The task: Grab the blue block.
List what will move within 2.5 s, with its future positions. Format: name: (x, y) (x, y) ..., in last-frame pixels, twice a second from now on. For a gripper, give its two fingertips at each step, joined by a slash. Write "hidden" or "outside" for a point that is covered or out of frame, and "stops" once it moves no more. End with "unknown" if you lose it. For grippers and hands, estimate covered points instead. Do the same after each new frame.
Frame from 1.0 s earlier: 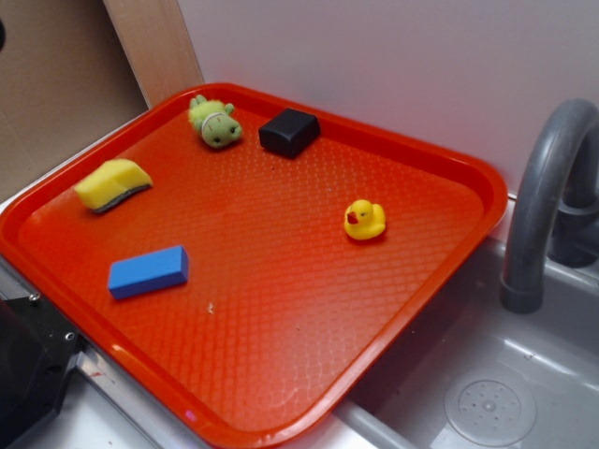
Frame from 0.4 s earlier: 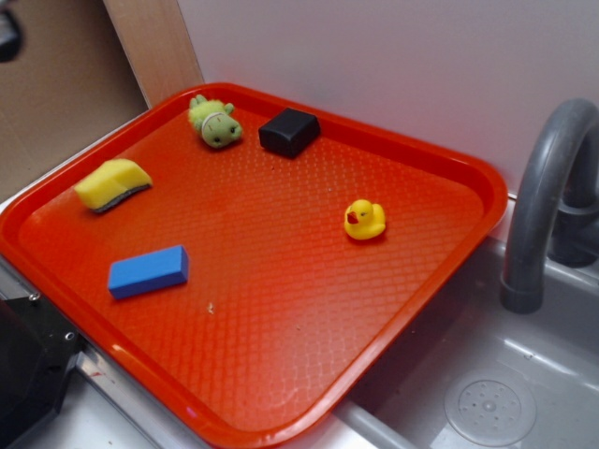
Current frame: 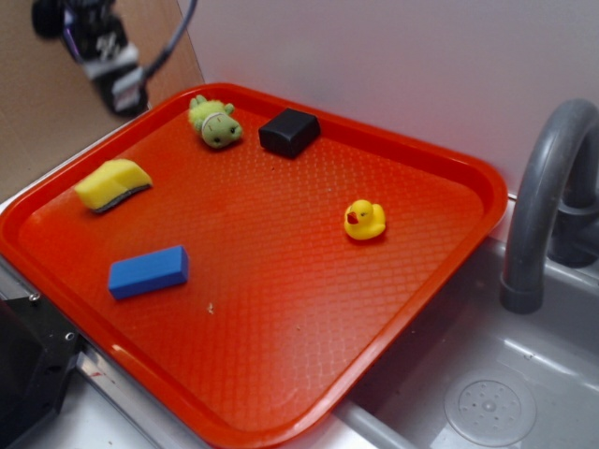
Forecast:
blue rectangular block: (149, 272) (149, 272) (149, 272) (148, 274) (150, 237) (153, 189)
black robot gripper: (133, 109)/(120, 64) (122, 220)/(127, 159) (126, 282)/(140, 221) (129, 315)/(145, 256) (141, 276)/(148, 228) (155, 221)/(153, 186)

